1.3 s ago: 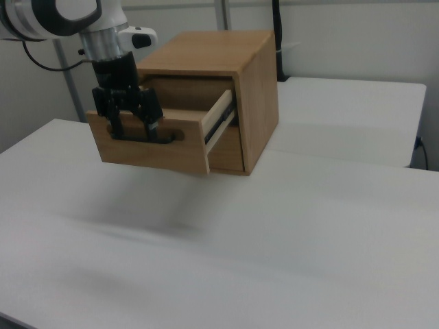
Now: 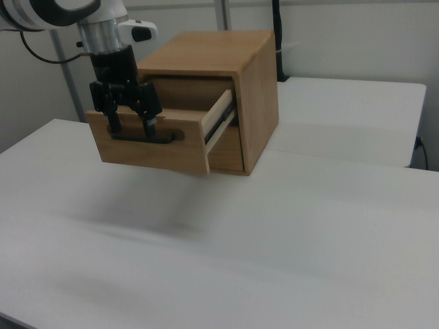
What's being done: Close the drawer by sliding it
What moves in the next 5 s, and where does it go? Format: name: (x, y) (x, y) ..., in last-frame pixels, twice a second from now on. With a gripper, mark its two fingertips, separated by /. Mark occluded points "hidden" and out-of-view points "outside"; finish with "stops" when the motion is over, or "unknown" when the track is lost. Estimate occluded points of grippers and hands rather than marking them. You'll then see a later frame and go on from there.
wooden drawer with black handle: (165, 128) (165, 128) (165, 128) (165, 128) (167, 125) (175, 116) (182, 106) (187, 100) stops
gripper: (151, 137)/(120, 133) (143, 140)/(107, 134) (131, 149)/(112, 146) (114, 148)/(113, 148) (135, 148)/(135, 148) (151, 131)/(151, 131) (174, 111)/(174, 111) (178, 103)/(178, 103) (173, 112)/(172, 112) (148, 126)/(140, 125) (139, 132)/(109, 126)

